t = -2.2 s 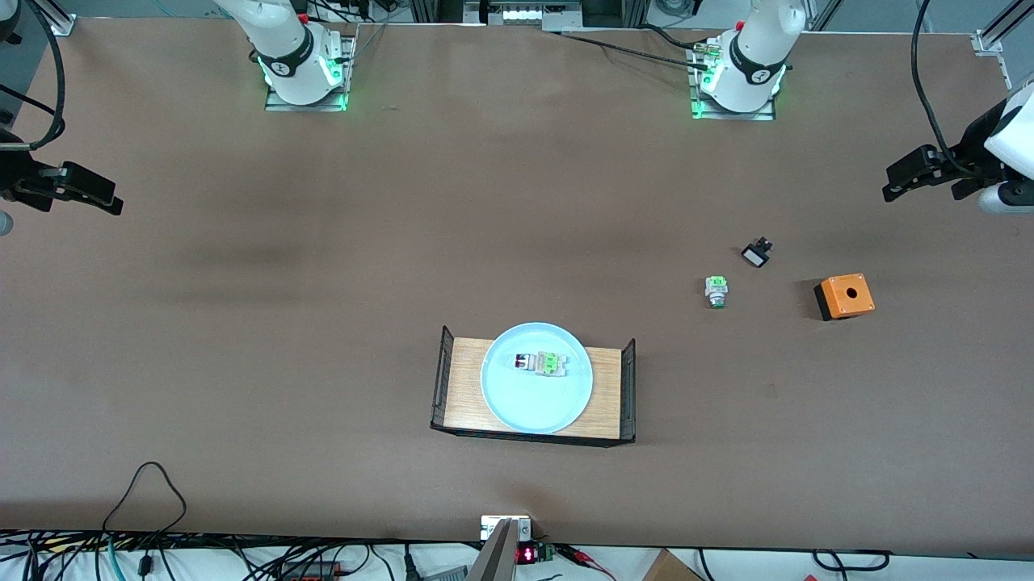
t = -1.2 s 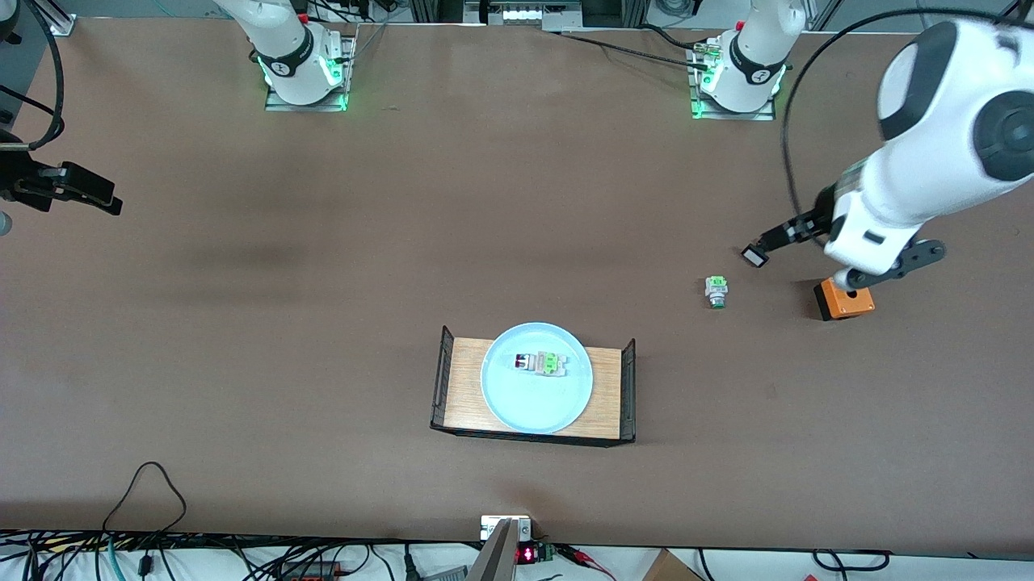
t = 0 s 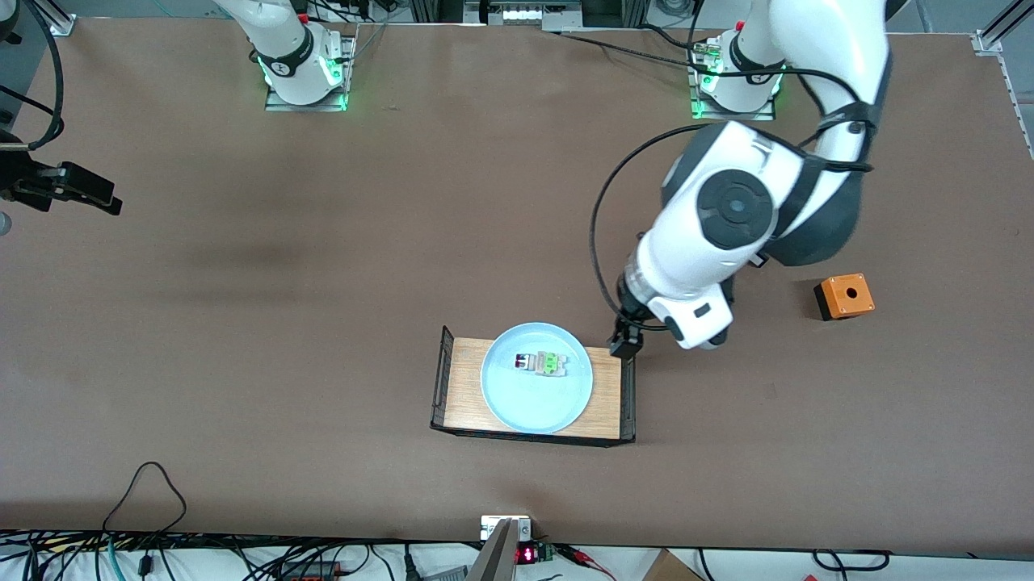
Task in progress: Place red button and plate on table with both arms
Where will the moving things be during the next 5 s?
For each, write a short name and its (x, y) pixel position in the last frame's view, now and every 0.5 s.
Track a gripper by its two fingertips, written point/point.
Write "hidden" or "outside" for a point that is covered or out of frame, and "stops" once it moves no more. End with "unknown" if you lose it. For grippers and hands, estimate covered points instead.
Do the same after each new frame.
red push button with white and green body: (541, 363) (541, 363) (541, 363) (541, 363) (541, 363) (540, 363) (542, 364) (559, 353) (628, 361) (701, 357) (758, 349)
robot's left gripper: (613, 342)/(624, 288) (564, 370)/(571, 320) (544, 379)/(555, 333) (539, 388)/(551, 344) (538, 387)/(551, 344) (541, 383)/(550, 355) (544, 381)/(551, 361) (561, 371)/(570, 350) (627, 375)/(639, 353) (707, 376)/(723, 358) (760, 360)/(780, 348)

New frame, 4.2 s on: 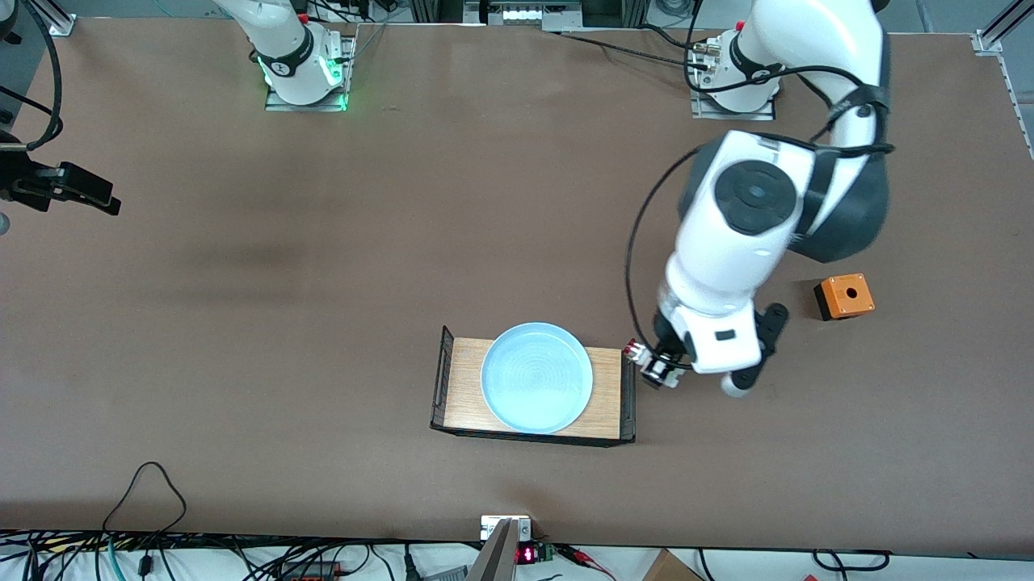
red push button with white and green body: (653, 363) (727, 354) (771, 347) (806, 341) (802, 335) (787, 333) (775, 334) stops
robot's left gripper: (653, 380)/(666, 359) (728, 370)/(746, 353) (775, 356)/(796, 346) (802, 350)/(823, 344) (795, 342)/(815, 340) (779, 341)/(797, 340) (766, 343)/(787, 343) (777, 356)/(819, 357) (814, 335)/(862, 336) (858, 296)/(913, 299) (881, 246)/(943, 245)
robot's right gripper: (50, 205)/(115, 209) (50, 205)/(115, 209) (51, 205)/(116, 209) (51, 205)/(116, 209) (51, 205)/(116, 209) (51, 205)/(116, 209) (53, 205)/(118, 209) (72, 209)/(137, 209) (134, 213)/(199, 215) (196, 226)/(257, 233) (246, 226)/(301, 241)

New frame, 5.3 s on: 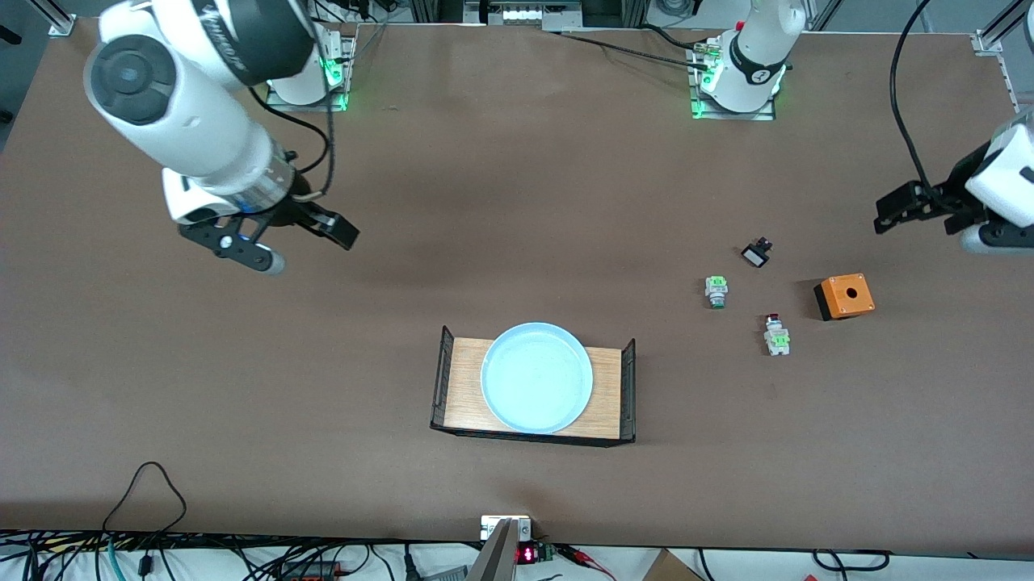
light blue plate: (536, 378) (536, 378) (536, 378) (536, 378) (536, 378) (536, 378) (536, 378) (536, 378) (535, 378) (545, 372) (500, 350)
robot's left gripper: (879, 227)/(945, 228) (898, 197)/(966, 197) (909, 195)/(979, 194) (900, 190)/(971, 190) stops
robot's right gripper: (297, 221)/(347, 244) (356, 229)/(404, 251) (419, 245)/(457, 276) (452, 281)/(483, 316) (476, 302)/(503, 338) (483, 317)/(507, 352) (484, 321)/(506, 352) (493, 331)/(503, 345) (504, 336)/(505, 337) (518, 325)/(518, 326) (463, 300)/(464, 301)

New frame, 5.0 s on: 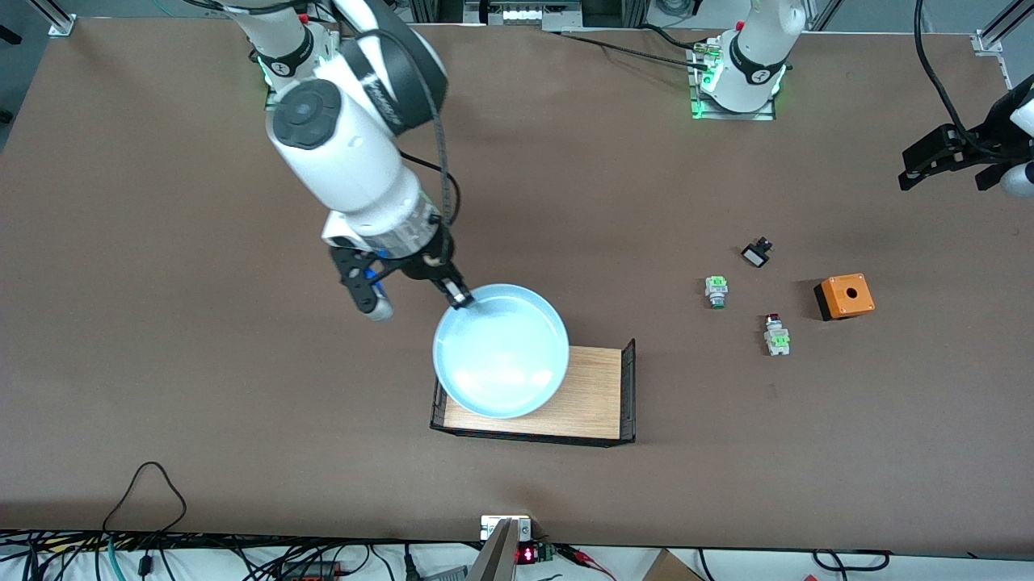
light blue plate: (501, 350) (400, 314) (348, 296) (298, 278) (286, 274) (275, 269) (277, 262) (276, 256) (284, 263) stops
robot's right gripper: (464, 300)/(465, 301) (350, 277)/(351, 278) (297, 268)/(299, 268) (241, 262)/(242, 263) (228, 264)/(229, 264) (226, 261)/(227, 261) (228, 254)/(229, 255) (228, 250)/(231, 250) (218, 253)/(243, 255) (221, 258)/(264, 263) (180, 255)/(230, 261)

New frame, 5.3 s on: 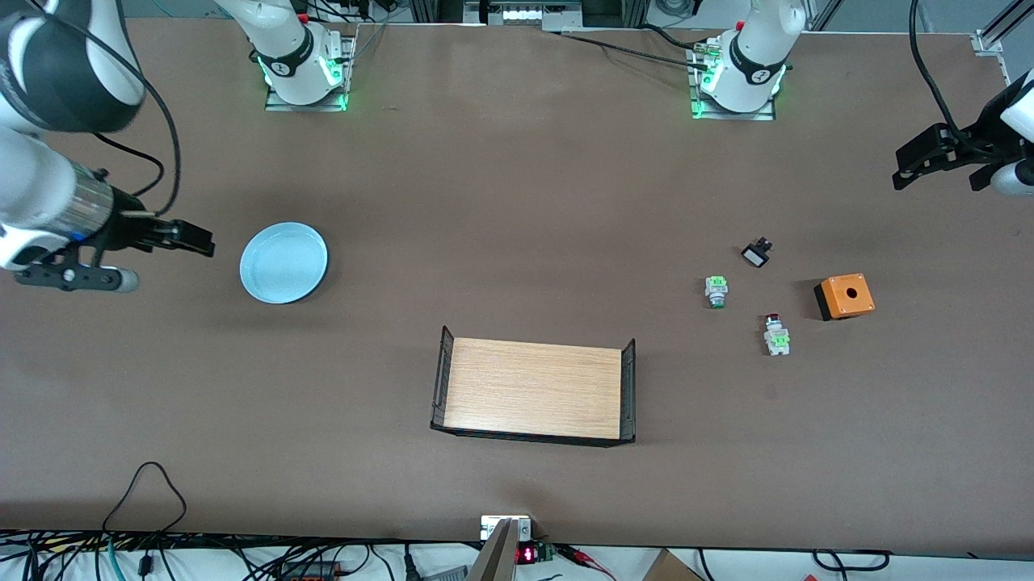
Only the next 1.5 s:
robot's right gripper: (151, 246)/(207, 251) (52, 234)/(117, 241) (42, 224)/(106, 232) (43, 204)/(108, 210)

